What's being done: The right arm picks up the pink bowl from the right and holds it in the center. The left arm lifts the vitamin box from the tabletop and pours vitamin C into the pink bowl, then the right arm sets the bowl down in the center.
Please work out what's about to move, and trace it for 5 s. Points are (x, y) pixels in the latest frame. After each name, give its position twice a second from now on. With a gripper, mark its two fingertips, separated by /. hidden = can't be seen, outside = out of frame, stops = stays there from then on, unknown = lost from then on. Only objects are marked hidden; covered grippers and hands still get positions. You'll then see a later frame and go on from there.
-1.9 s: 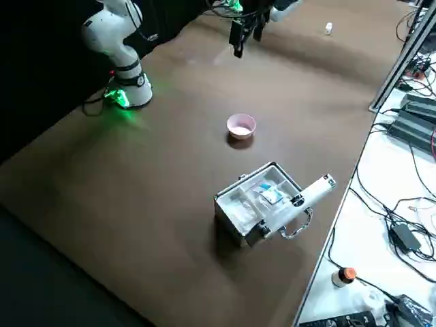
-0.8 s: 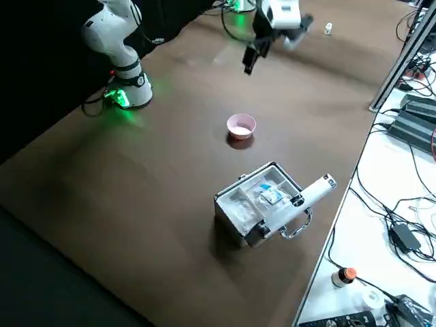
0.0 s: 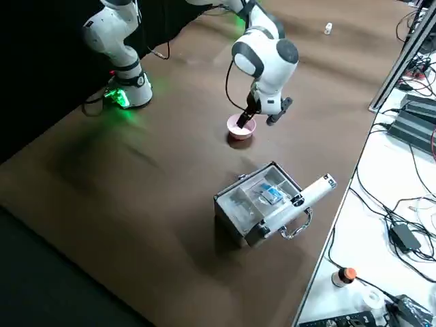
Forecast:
pink bowl: (241, 127) (241, 127) (241, 127) (246, 125) (251, 123) (264, 98) (278, 72) (287, 50) (289, 38) (293, 35) (297, 32)
small white vitamin bottle: (328, 29) (328, 29) (328, 29) (328, 29) (328, 29) (328, 29) (328, 29) (328, 28) (329, 27) (332, 22) (334, 18)
robot's left gripper: outside outside outside/(353, 1) (330, 6)/(343, 13) (324, 14)/(338, 18) (320, 21)/(333, 26) (318, 25)/(331, 30) (317, 26)/(330, 30) (318, 29)/(326, 31) (320, 29)/(325, 31) (325, 22)/(330, 24)
robot's right gripper: (243, 129)/(255, 115) (233, 136)/(241, 127) (235, 141)/(240, 136) (237, 140)/(238, 139) (243, 134)/(243, 133) (261, 104)/(261, 103) (270, 72)/(271, 72) (273, 48)/(273, 48) (274, 36)/(275, 36) (282, 29)/(282, 29) (286, 31)/(286, 31)

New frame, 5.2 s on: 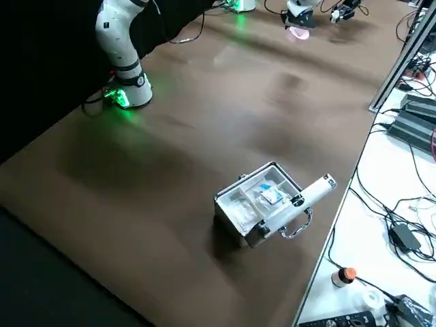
small white vitamin bottle: (335, 16) (340, 11) (345, 7) (344, 4) (335, 8) (325, 13) (315, 18) (313, 19) hidden hidden hidden
robot's left gripper: (327, 19)/(332, 20) (332, 17)/(337, 18) (339, 10)/(344, 10) (341, 9)/(346, 8) (335, 16)/(338, 14) (327, 22)/(329, 21) (317, 23)/(318, 22) (313, 25)/(313, 23) (313, 25)/(312, 24) (310, 26)/(308, 25) (306, 26)/(304, 24)

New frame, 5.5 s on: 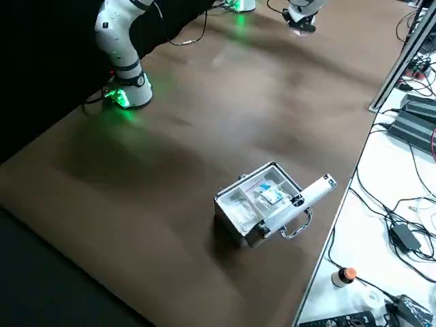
pink bowl: (299, 27) (299, 28) (299, 28) (299, 29) (299, 30) (298, 32) (298, 43) (298, 55) (297, 67) (296, 70) (296, 72)
small white vitamin bottle: hidden hidden hidden hidden hidden (324, 9) hidden hidden hidden hidden (341, 15)
robot's left gripper: (308, 23)/(306, 21) (309, 22)/(306, 21) (309, 21)/(306, 20) (312, 22)/(310, 21) (314, 18)/(317, 17) (320, 12)/(325, 10) outside outside outside (343, 1)/(349, 2) (335, 16)/(340, 17)
robot's right gripper: (284, 26)/(284, 26) (284, 26)/(284, 26) (284, 26)/(285, 26) (284, 26)/(285, 26) (284, 27)/(284, 27) (284, 28)/(285, 28) (284, 41)/(284, 41) (285, 60)/(286, 60) (285, 68)/(285, 68) (283, 73)/(284, 73) (282, 74)/(288, 73)

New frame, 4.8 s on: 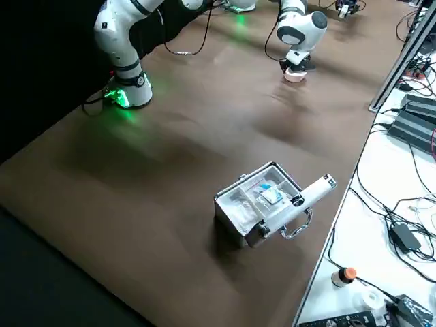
small white vitamin bottle: (343, 12) (338, 21) (336, 26) (335, 28) stops
robot's left gripper: (337, 10)/(343, 12) (331, 23)/(337, 24) (328, 28)/(334, 29) (328, 30)/(333, 31) (327, 33)/(332, 34) (326, 30)/(339, 33) (336, 18)/(351, 20) (343, 6)/(360, 8) outside/(362, 1) outside outside
robot's right gripper: (282, 74)/(287, 73) (286, 71)/(294, 70) (287, 70)/(298, 68) (292, 65)/(304, 61) (281, 75)/(295, 69) (263, 76)/(282, 66) (262, 77)/(278, 64) (260, 58)/(276, 43) (251, 53)/(266, 38) (245, 41)/(261, 26) (246, 39)/(262, 24)

